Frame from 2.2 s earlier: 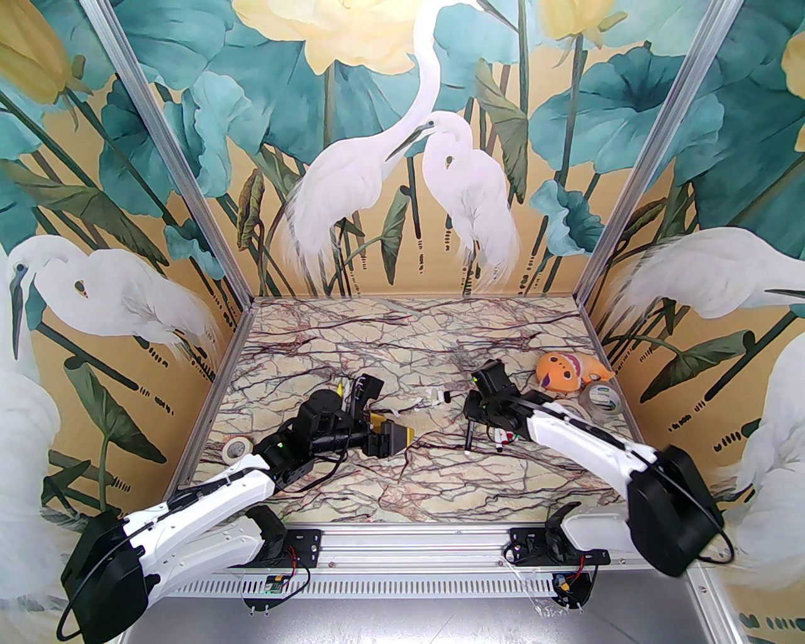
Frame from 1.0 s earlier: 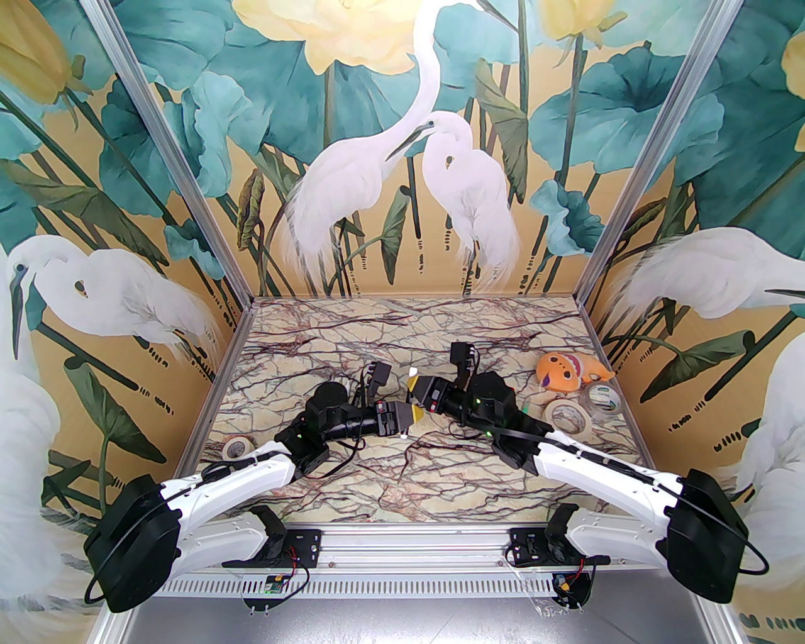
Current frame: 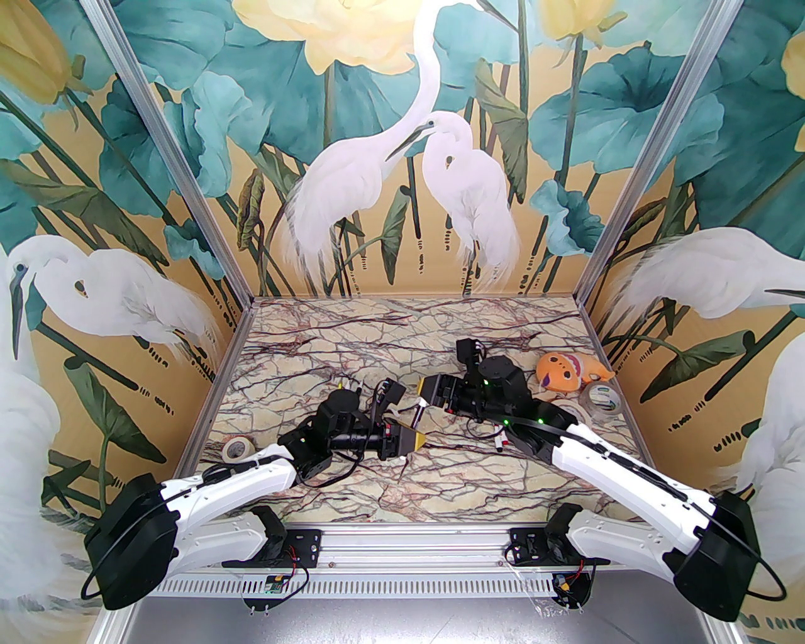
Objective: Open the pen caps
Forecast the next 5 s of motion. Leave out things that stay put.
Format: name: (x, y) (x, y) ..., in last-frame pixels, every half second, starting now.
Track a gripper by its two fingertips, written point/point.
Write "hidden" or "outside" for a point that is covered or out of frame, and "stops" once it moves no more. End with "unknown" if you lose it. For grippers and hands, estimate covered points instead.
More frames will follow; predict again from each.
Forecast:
translucent pen cap: (423, 397) (423, 399) (423, 400) (426, 401) (430, 399) (440, 394) (452, 388) (464, 381) (461, 386) (457, 390) (454, 395)
left gripper: (425, 440)/(419, 434) (426, 440)/(420, 435) (427, 440)/(421, 435) (430, 441)/(423, 435) (435, 439)/(429, 433) (432, 439)/(426, 434) (425, 442)/(420, 437) (419, 444)/(414, 439) (417, 447)/(412, 441) stops
right gripper: (418, 391)/(421, 385) (416, 393)/(420, 387) (415, 396)/(419, 389) (418, 397)/(422, 391) (423, 395)/(426, 388) (433, 390)/(437, 384) (446, 384)/(449, 379) (459, 379)/(462, 374) (456, 383)/(459, 378) (453, 387)/(457, 383) (450, 391)/(455, 387)

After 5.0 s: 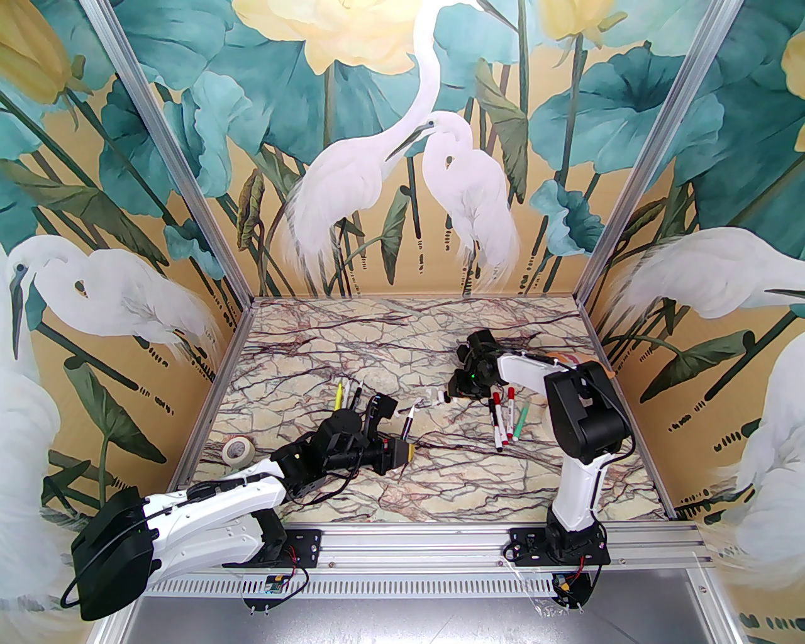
slim black pen: (406, 431) (405, 432) (397, 433) (386, 416) hidden hidden hidden hidden hidden hidden hidden
left gripper: (414, 452)/(409, 447) (413, 452)/(408, 447) (403, 450)/(398, 447) (391, 432)/(386, 428) (377, 420)/(372, 417) (373, 415)/(364, 412) (380, 415)/(365, 410) (393, 417)/(371, 409) (406, 420)/(377, 409) (410, 426)/(381, 411) (410, 429)/(383, 414)
right gripper: (450, 391)/(455, 387) (447, 394)/(457, 387) (442, 403)/(452, 395) (428, 424)/(439, 414) (427, 431)/(438, 420) (428, 432)/(439, 421) (439, 430)/(450, 419) (457, 426)/(469, 416) (476, 422)/(488, 413) (483, 414)/(496, 407) (485, 410)/(499, 406)

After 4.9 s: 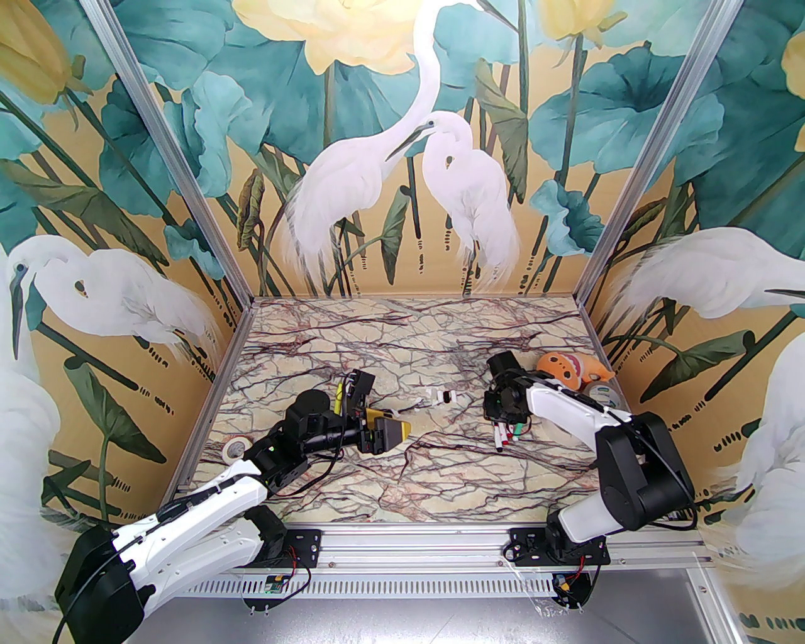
black-and-white marker: (496, 428) (496, 428) (494, 427) (487, 424) (477, 412) (445, 405) (426, 403) (423, 406) (422, 414) (423, 421) (425, 424)
left gripper: (410, 429)/(382, 414) (411, 429)/(384, 414) (413, 429)/(385, 415) (414, 430)/(388, 416) (419, 427)/(393, 414) (434, 423)/(411, 412) (441, 421)/(421, 412) (439, 419)/(422, 412) (437, 428)/(427, 423) (437, 437)/(429, 432) (440, 442)/(432, 437)
right gripper: (485, 410)/(499, 406) (485, 409)/(496, 406) (485, 407)/(493, 406) (478, 404)/(486, 403) (470, 394)/(477, 391) (441, 391)/(446, 386) (424, 390)/(429, 384) (421, 393)/(426, 387) stops

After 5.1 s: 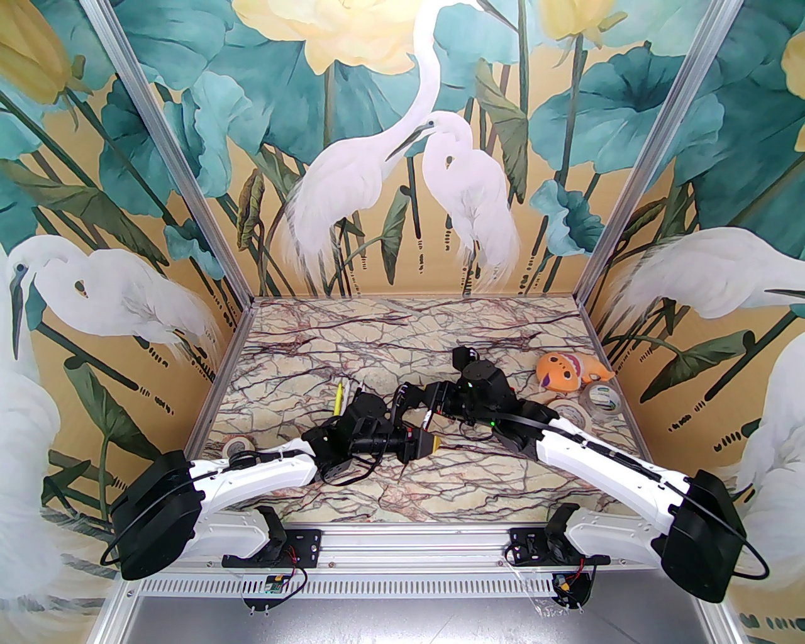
black-and-white marker: (425, 425) (431, 422) (436, 421) (439, 422) (443, 435) (425, 431) (402, 420) stops
left gripper: (440, 443)/(433, 438) (445, 441)/(437, 436) (449, 440)/(442, 435) (451, 440)/(444, 435) (453, 454)/(446, 449) (436, 449)/(430, 444) (416, 437)/(410, 432) (412, 436)/(406, 431) stops
right gripper: (420, 397)/(425, 391) (427, 394)/(432, 387) (432, 391)/(437, 384) (437, 388)/(442, 382) (454, 381)/(459, 375) (462, 385)/(467, 380) (461, 388)/(466, 383) (458, 387)/(463, 382) (457, 390)/(464, 385) (458, 393)/(466, 389) (457, 394)/(470, 390)

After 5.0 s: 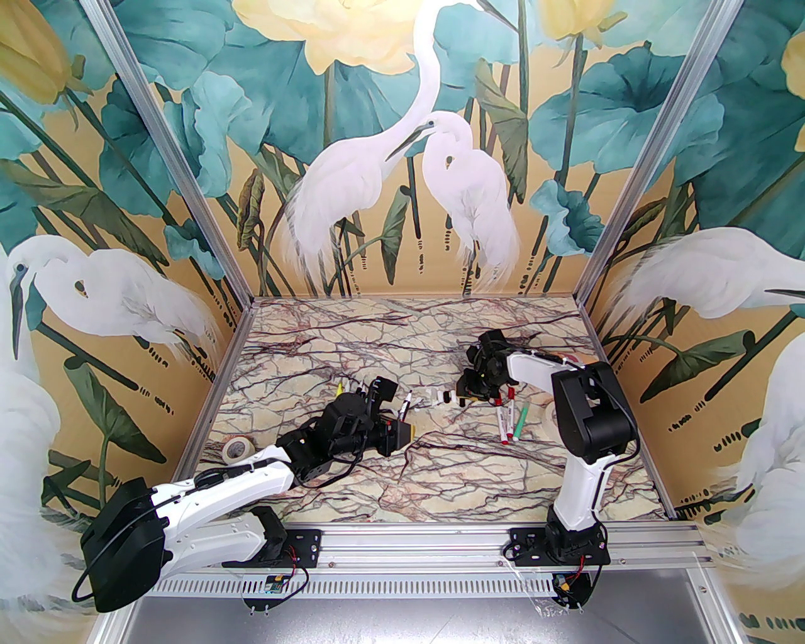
black-and-white marker: (401, 416) (398, 415) (387, 413) hidden hidden hidden hidden (375, 410) (375, 410) hidden hidden
left gripper: (414, 431)/(407, 426) (408, 431)/(402, 426) (395, 429)/(389, 425) (390, 424)/(384, 421) (386, 418)/(379, 416) (382, 415)/(375, 412) (386, 412)/(372, 408) (398, 409)/(375, 401) (411, 410)/(384, 399) (419, 428)/(392, 411) (421, 427)/(394, 410)
right gripper: (457, 394)/(470, 390) (457, 391)/(470, 385) (457, 409)/(469, 397) (445, 425)/(457, 413) (432, 443)/(444, 429) (429, 449)/(442, 433) (432, 448)/(445, 433) (447, 439)/(460, 426) (472, 422)/(486, 411) (490, 406)/(504, 400) (489, 398)/(504, 394)

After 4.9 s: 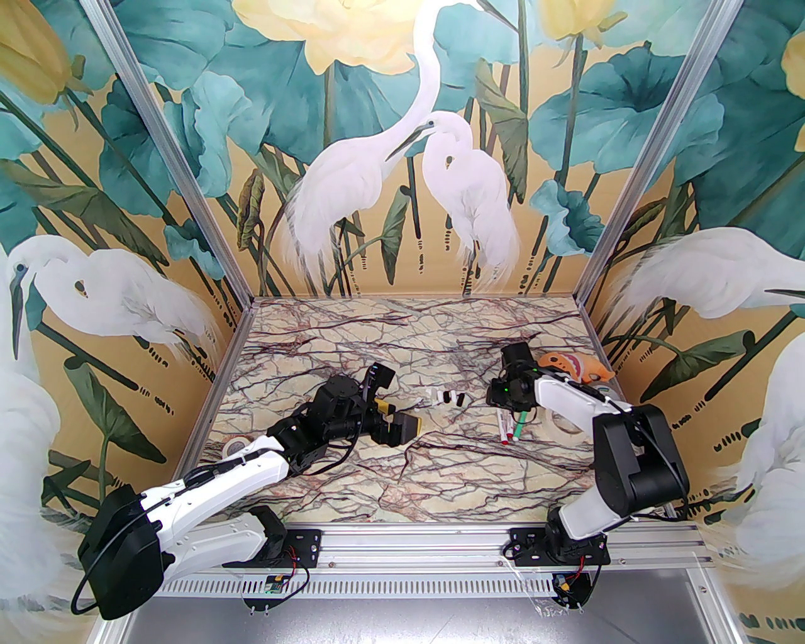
white marker with red cap: (501, 419) (501, 419) (493, 415) (477, 409) (451, 410) (438, 416) (437, 415) (436, 418) stops
left gripper: (421, 426)/(394, 409) (421, 428)/(394, 412) (426, 428)/(399, 413) (434, 427)/(407, 414) (448, 421)/(425, 412) (453, 421)/(434, 414) (452, 424)/(443, 419) (450, 430)/(443, 425) (445, 435)/(439, 430) stops
right gripper: (489, 399)/(504, 395) (491, 397)/(503, 395) (486, 392)/(495, 390) (473, 383)/(481, 379) (449, 384)/(456, 378) (439, 391)/(445, 385) (441, 392)/(447, 386) (438, 393)/(445, 386) (430, 394)/(436, 387) stops

